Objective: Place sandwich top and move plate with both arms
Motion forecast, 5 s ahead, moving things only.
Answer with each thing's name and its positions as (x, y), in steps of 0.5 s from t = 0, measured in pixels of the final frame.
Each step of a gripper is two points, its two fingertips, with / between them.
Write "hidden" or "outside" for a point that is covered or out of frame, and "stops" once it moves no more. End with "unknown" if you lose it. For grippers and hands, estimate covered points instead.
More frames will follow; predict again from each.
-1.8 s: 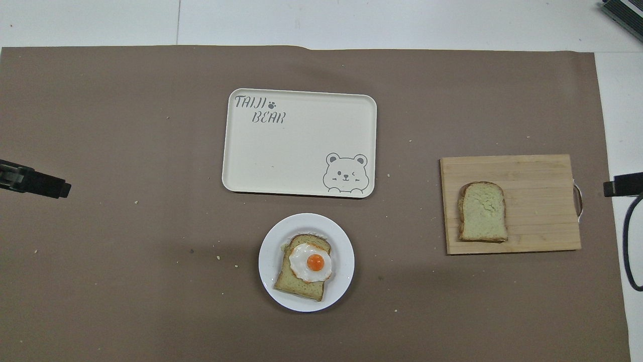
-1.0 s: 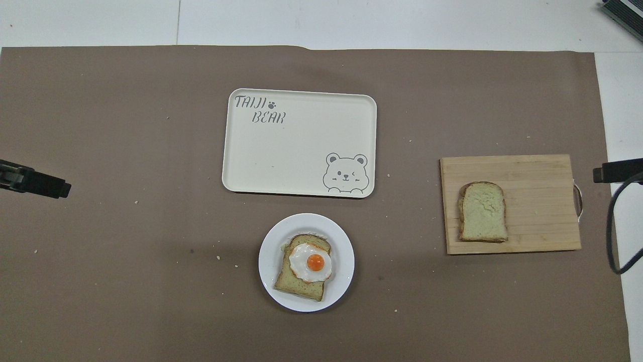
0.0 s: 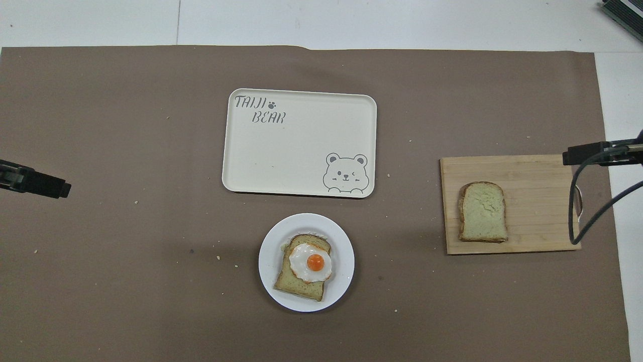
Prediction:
plain bread slice: (483, 212) (483, 212) (483, 212) (483, 212) (483, 212) (483, 212) (483, 212) (482, 212) (483, 211) (482, 210) (453, 220)
robot's right gripper: (620, 156)/(567, 158) (596, 157)/(547, 159) (560, 161)/(519, 165) (540, 180)/(504, 187) (520, 193)/(487, 197) (514, 199)/(483, 203) (511, 205)/(480, 208) (502, 207)/(492, 208) (499, 207)/(496, 207) (507, 203)/(505, 203) (482, 210)/(480, 210)

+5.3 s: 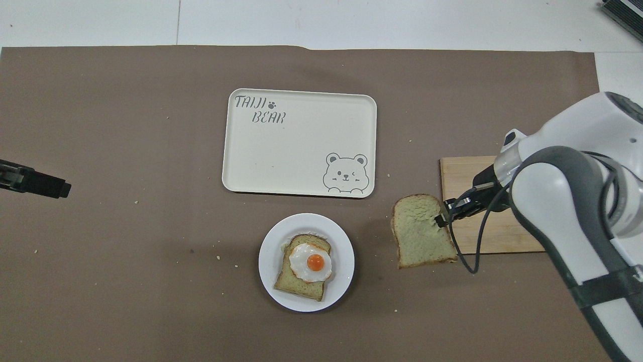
plain bread slice: (422, 231) (362, 239) (328, 248) (309, 260) (304, 275) stops
robot's right gripper: (443, 220)/(441, 221) (388, 230)/(386, 230) (350, 243)/(347, 243) (325, 263)/(322, 263) (324, 272)/(322, 272) (333, 263)/(313, 266) (367, 237)/(328, 239) (390, 212)/(350, 211) (442, 193)/(402, 185) (472, 191)/(433, 181) (494, 201)/(454, 194)

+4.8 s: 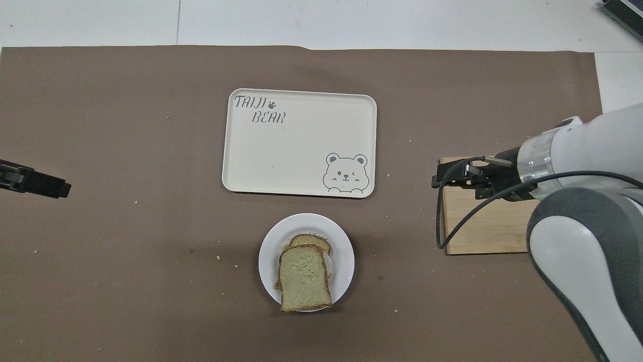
plain bread slice: (304, 279) (304, 279) (304, 279) (304, 279) (304, 279) (304, 279) (304, 279) (303, 279) (302, 281) (303, 280) (308, 215)
round white plate: (306, 262) (306, 262) (306, 262) (306, 262) (306, 262) (306, 262) (306, 262) (306, 262) (308, 264) (308, 262) (309, 197)
bread slice with fried egg: (303, 267) (303, 267) (303, 267) (303, 267) (303, 267) (303, 267) (303, 267) (303, 267) (304, 269) (305, 268) (306, 203)
robot's left gripper: (63, 187)/(11, 172) (63, 187)/(11, 172) (63, 187)/(10, 173) (68, 209)/(16, 192) (189, 224)/(157, 213) (242, 246)/(221, 240) (259, 265)/(250, 261) (265, 265)/(259, 263) (265, 263)/(264, 263) (262, 244)/(261, 244) (267, 203)/(267, 203)
robot's right gripper: (486, 195)/(445, 186) (495, 207)/(455, 201) (510, 209)/(469, 204) (525, 210)/(486, 207) (526, 210)/(486, 207) (529, 210)/(489, 208) (541, 207)/(499, 204) outside/(607, 208) outside/(604, 199) (642, 190)/(589, 191) (640, 190)/(586, 191)

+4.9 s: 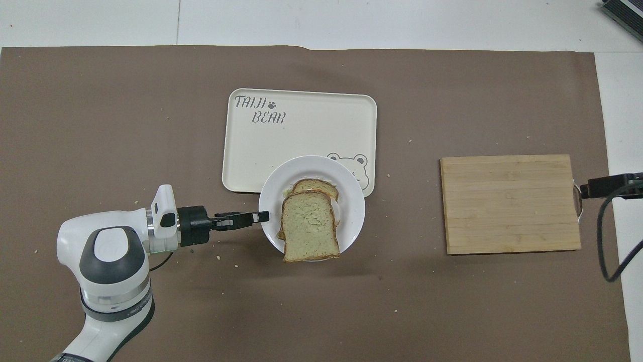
plain bread slice: (309, 226) (303, 184) (296, 143) (299, 143) (303, 147) stops
round white plate: (311, 208) (303, 167) (295, 128) (298, 128) (302, 134) stops
bread slice with fried egg: (308, 214) (301, 174) (293, 136) (296, 136) (300, 141) stops
robot's left gripper: (266, 213)/(265, 213) (263, 167)/(263, 167) (254, 136)/(253, 137) (258, 134)/(257, 134) (262, 138)/(261, 139) (272, 136)/(258, 139) (254, 115)/(227, 115) (176, 118)/(140, 107) (66, 146)/(14, 126) outside outside
robot's right gripper: (640, 190)/(586, 191) (640, 190)/(586, 191) (639, 190)/(586, 191) (639, 190)/(585, 191) (639, 190)/(585, 191) (633, 189)/(579, 191) (633, 189)/(579, 191) (634, 189)/(580, 191) (638, 185)/(583, 187) (634, 183)/(578, 186) (634, 176)/(577, 176)

